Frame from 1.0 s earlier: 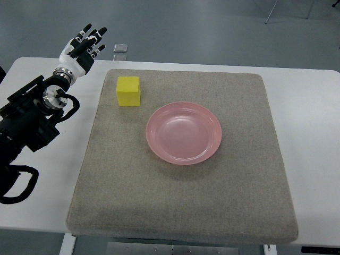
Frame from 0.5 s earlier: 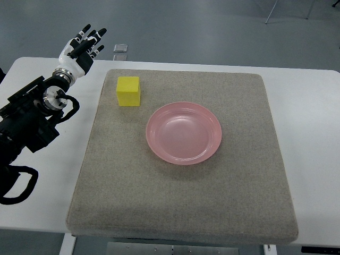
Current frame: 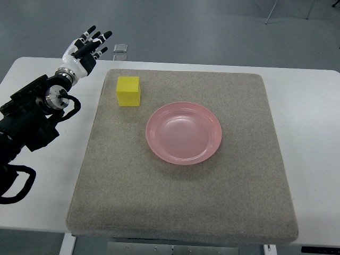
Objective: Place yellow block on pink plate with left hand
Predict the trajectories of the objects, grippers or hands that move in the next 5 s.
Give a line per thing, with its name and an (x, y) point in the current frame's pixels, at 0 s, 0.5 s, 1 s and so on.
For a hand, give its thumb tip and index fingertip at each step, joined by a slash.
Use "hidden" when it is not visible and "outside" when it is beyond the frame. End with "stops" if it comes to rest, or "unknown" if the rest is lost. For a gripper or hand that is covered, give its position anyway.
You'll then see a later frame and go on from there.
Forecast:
yellow block: (129, 91) (129, 91) (129, 91) (129, 91) (129, 91) (129, 91) (129, 91) (130, 93) (129, 85) (152, 81) (181, 105)
black and white robot hand: (111, 32)/(95, 27) (145, 40)/(130, 20) (140, 67)/(139, 36) (135, 86)/(146, 51) (132, 98)/(149, 64) (128, 104)/(147, 72) (123, 104)/(140, 76) (130, 103)/(141, 83) (130, 95)/(140, 74) (152, 91)/(165, 70) (178, 116)/(195, 95)

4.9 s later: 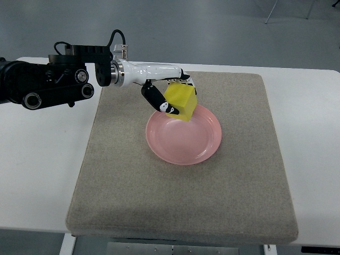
yellow block: (181, 101) (180, 119) (179, 129) (179, 128) stops
black and white robot hand: (178, 113)/(195, 92) (177, 130)/(195, 110) (175, 139)/(193, 122) (176, 138)/(194, 120) (171, 143)/(203, 111) (145, 116)/(169, 80) (119, 88)/(134, 50) (101, 66)/(98, 26) (101, 66)/(88, 27) (102, 46)/(77, 21) (97, 27)/(73, 18)

